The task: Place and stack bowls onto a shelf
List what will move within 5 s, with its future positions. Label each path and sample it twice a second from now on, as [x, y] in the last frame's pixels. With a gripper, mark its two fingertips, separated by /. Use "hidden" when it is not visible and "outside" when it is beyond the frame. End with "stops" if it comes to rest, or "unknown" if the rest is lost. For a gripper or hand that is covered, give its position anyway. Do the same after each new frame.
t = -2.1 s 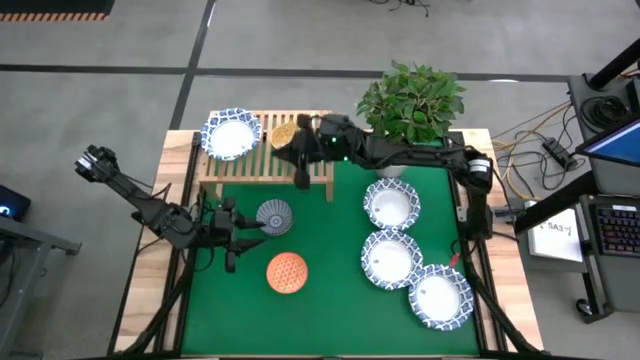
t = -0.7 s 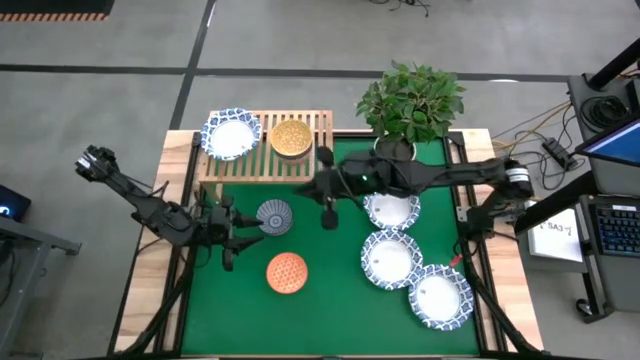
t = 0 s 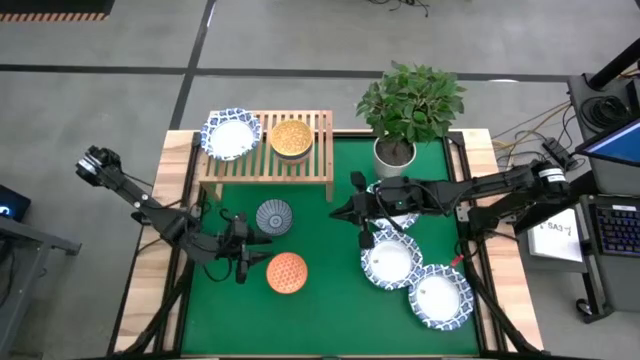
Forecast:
orange patterned bowl: [287, 273] [287, 273] [287, 273] [286, 272] [283, 271] [281, 269] [272, 191] [264, 132] [279, 121] [285, 123] [288, 129]
robot's left gripper: [273, 242]/[274, 253] [277, 254]/[279, 266] [279, 259]/[282, 270] [276, 253]/[279, 263] [278, 258]/[280, 263] [277, 250]/[277, 251] [263, 172]/[263, 172] [251, 115]/[251, 116] [266, 106]/[267, 106] [272, 108]/[272, 108] [276, 114]/[277, 114]
robot's right gripper: [329, 216]/[329, 216] [337, 220]/[337, 220] stops

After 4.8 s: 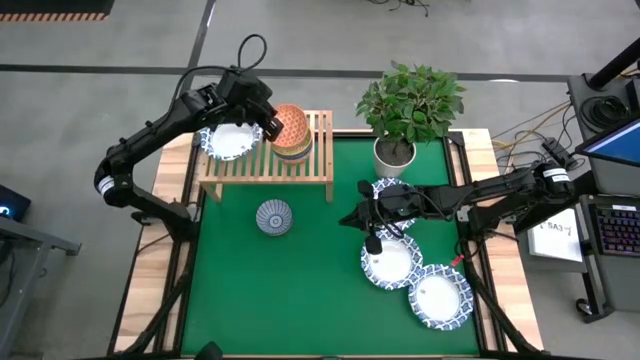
robot's left gripper: [275, 111]/[275, 112] [275, 117]/[275, 117] [272, 112]/[277, 117] [258, 133]/[258, 133] [268, 136]/[268, 136] [267, 133]/[267, 134] [262, 130]/[262, 130] [263, 127]/[263, 127] [261, 125]/[262, 125] [274, 130]/[275, 130] [275, 131]/[275, 131]
robot's right gripper: [338, 223]/[338, 223] [338, 223]/[338, 223] [338, 221]/[338, 221] [337, 215]/[337, 215] [337, 215]/[337, 215] [334, 196]/[334, 196] [313, 167]/[313, 167] [299, 134]/[299, 134] [304, 137]/[304, 137] stops

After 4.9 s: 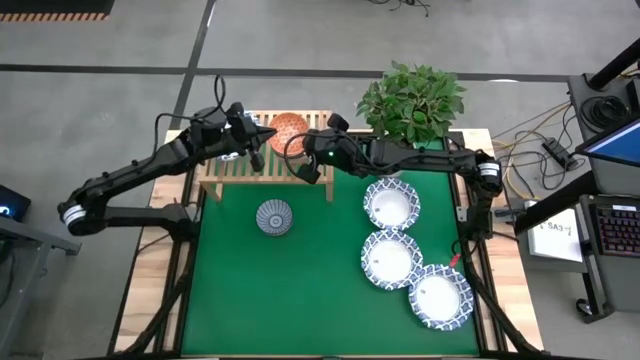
blue-rimmed white plate: [391, 259] [391, 259] [391, 259] [391, 259] [391, 259] [391, 259] [391, 259] [391, 258] [386, 256] [356, 259] [317, 271]
blue-rimmed white plate: [392, 204] [392, 204] [392, 204] [392, 204] [392, 204] [392, 204] [392, 204] [392, 204] [394, 207] [401, 218] [407, 220]
robot's left gripper: [276, 131]/[276, 131] [270, 121]/[270, 121] [272, 126]/[272, 126] [267, 125]/[267, 125] [269, 183]/[269, 183] [274, 240]/[274, 240] [274, 273]/[274, 273] [291, 287]/[291, 287] [296, 291]/[296, 291] [294, 282]/[294, 282] [289, 274]/[287, 286]
robot's right gripper: [304, 140]/[304, 140] [301, 117]/[301, 117] [303, 116]/[303, 116] [302, 124]/[302, 124] [307, 191]/[307, 191] [328, 239]/[328, 239] [355, 267]/[359, 260] [367, 280]/[371, 270] [370, 276]/[371, 273] [353, 282]/[353, 282] [327, 295]/[327, 294]

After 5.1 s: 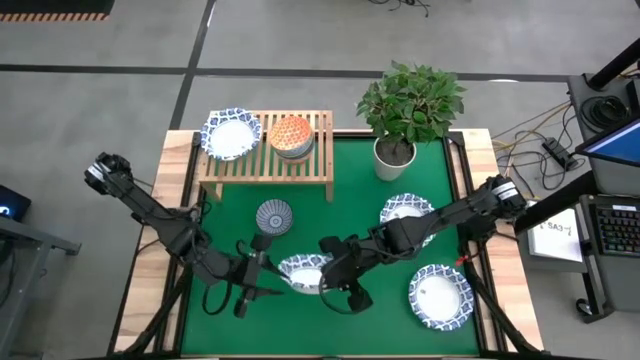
blue-rimmed white plate: [309, 273] [306, 270] [308, 275] [299, 260] [267, 191] [234, 127] [221, 123] [220, 127] stops
robot's left gripper: [289, 279]/[285, 292] [288, 266]/[286, 275] [287, 271]/[287, 271] [280, 259]/[280, 259] [245, 191]/[245, 191] [219, 120]/[219, 120] [212, 120]/[213, 120] [215, 120]/[219, 123] [235, 136]/[238, 140] [238, 141]/[239, 142] [229, 136]/[230, 136]
robot's right gripper: [322, 290]/[322, 290] [319, 286]/[318, 286] [316, 287]/[316, 286] [322, 274]/[318, 261] [341, 248]/[338, 233] [339, 253]/[336, 239] stops

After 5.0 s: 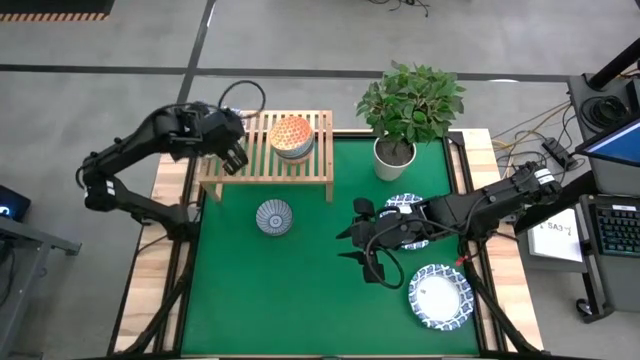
blue-rimmed white plate: [218, 130] [218, 130] [218, 130] [219, 130] [220, 131] [220, 131] [220, 131] [222, 132] [230, 135] [237, 136] [239, 132]
robot's left gripper: [229, 136]/[230, 136] [227, 144]/[232, 150] [227, 140]/[229, 142] [226, 136]/[233, 143] [231, 141]/[234, 144] [232, 143]/[233, 144] [232, 147]/[232, 147] [227, 143]/[227, 143] [251, 157]/[251, 157] [244, 151]/[244, 151] [238, 141]/[238, 141]

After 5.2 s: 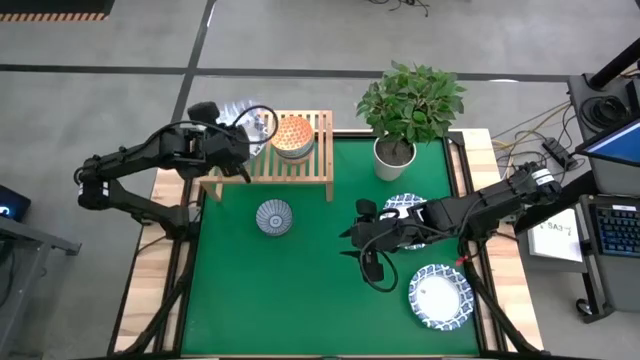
robot's left gripper: [232, 129]/[232, 129] [236, 139]/[236, 139] [240, 143]/[245, 153] [233, 141]/[235, 154] [239, 142]/[243, 152] [241, 147]/[241, 148] [236, 139]/[236, 139] [236, 137]/[237, 140] [234, 135]/[239, 147] [256, 155]/[259, 168] [272, 213]/[273, 227]

